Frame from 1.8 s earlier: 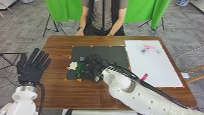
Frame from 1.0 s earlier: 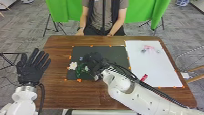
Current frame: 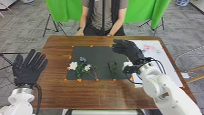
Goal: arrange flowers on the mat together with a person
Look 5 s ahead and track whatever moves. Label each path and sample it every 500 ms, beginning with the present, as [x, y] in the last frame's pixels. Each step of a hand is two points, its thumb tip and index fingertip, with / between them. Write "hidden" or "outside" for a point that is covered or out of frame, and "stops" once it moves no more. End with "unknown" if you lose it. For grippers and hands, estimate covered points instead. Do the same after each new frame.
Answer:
small blue flower: [143, 51] hidden hidden [143, 51] [143, 51] hidden [94, 64] stops
left robot hand: [19, 55]/[33, 50] [14, 57]/[28, 50] [14, 57]/[28, 51] [15, 57]/[29, 51] [17, 57]/[31, 51] [17, 57]/[31, 51] [18, 57]/[32, 52] [19, 57]/[32, 52] [21, 58]/[34, 52] [24, 57]/[37, 52] [21, 57]/[35, 51]
right robot hand: [113, 50]/[112, 45] [142, 52]/[142, 49] [147, 57]/[147, 54] [149, 59]/[148, 54] [149, 59]/[146, 51] [148, 58]/[146, 50] [148, 57]/[147, 49] [152, 52]/[154, 43] [154, 54]/[157, 46] [156, 53]/[158, 48] [155, 54]/[157, 50]
human hand, with wristwatch on the left: [81, 36]/[76, 37] [81, 36]/[76, 37] [111, 39]/[111, 38] [135, 44]/[137, 43] [124, 55]/[127, 54] [94, 64]/[98, 64] [87, 23]/[90, 23] [81, 36]/[76, 37] [83, 36]/[78, 38] stops

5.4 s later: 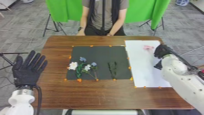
pale bluish-white flower: hidden hidden [108, 60] [110, 61] [112, 62] stops
left robot hand: [19, 57]/[33, 51] [21, 57]/[34, 52] [22, 58]/[35, 53] [22, 58]/[36, 53] [22, 59]/[35, 53] [21, 59]/[34, 54] [19, 58]/[33, 52] [16, 55]/[30, 49] [13, 53]/[27, 47] [14, 53]/[29, 46] [15, 52]/[30, 46]
right robot hand: [155, 56]/[156, 52] [136, 58]/[135, 54] [117, 60]/[115, 56] [111, 62]/[108, 58] [113, 63]/[110, 59] [114, 62]/[111, 57] [120, 59]/[117, 53] [130, 53]/[129, 48] [140, 47]/[140, 43] [138, 49]/[139, 45] [137, 51]/[138, 47]
human hand, with wristwatch on the left: [83, 36]/[78, 38] [83, 36]/[78, 38] [83, 36]/[78, 38] [83, 36]/[78, 38] [83, 36]/[78, 38] [83, 36]/[78, 38] [83, 35]/[80, 36] [85, 32]/[83, 34] [86, 29]/[86, 32] [115, 38]/[117, 39] [144, 47]/[147, 46]

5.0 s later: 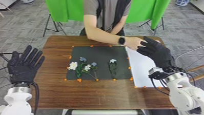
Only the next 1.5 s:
human hand, with wristwatch on the left: [144, 47]/[147, 46] [123, 65]/[127, 66] [104, 52]/[105, 53] [86, 39]/[82, 40]

